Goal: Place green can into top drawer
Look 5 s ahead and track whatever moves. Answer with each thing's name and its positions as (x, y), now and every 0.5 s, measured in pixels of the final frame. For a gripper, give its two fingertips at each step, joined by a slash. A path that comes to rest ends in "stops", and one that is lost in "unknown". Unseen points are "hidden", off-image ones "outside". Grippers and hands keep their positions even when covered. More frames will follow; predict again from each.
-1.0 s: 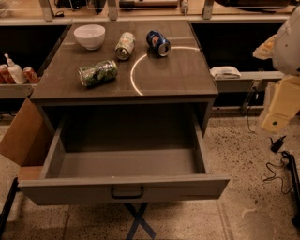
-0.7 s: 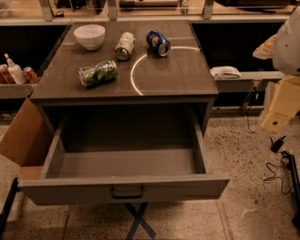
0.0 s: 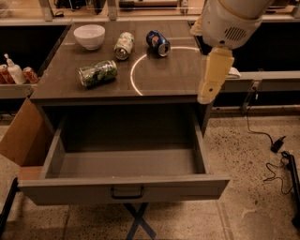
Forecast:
green can: (98, 74) (98, 74) (98, 74) (98, 74) (98, 74) (98, 74) (98, 75) (99, 77) (103, 79) (113, 79) (118, 88)
robot gripper with yellow fingers: (204, 101)/(192, 32) (189, 94)/(176, 29) (173, 86)/(159, 26) (150, 85)/(132, 30) (127, 83)/(106, 34) (117, 90)/(94, 45) (111, 96)/(90, 56) (107, 97)/(91, 65) (107, 91)/(98, 70) (117, 92)/(107, 70) (122, 103)/(113, 79)

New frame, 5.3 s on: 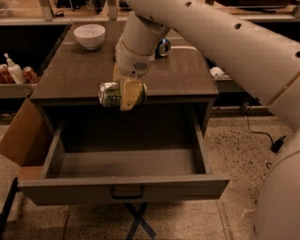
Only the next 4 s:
green can: (122, 94) (122, 105) (120, 124) (119, 137) (120, 145) (122, 150) (123, 155) (127, 153) (124, 162)
robot gripper with yellow fingers: (125, 110)/(117, 85) (124, 120)/(117, 96) (120, 139)/(116, 115) (118, 150)/(116, 127) (118, 158)/(118, 135) (119, 163)/(121, 141) (120, 168)/(123, 146) (123, 165)/(127, 144) (123, 172)/(131, 141)

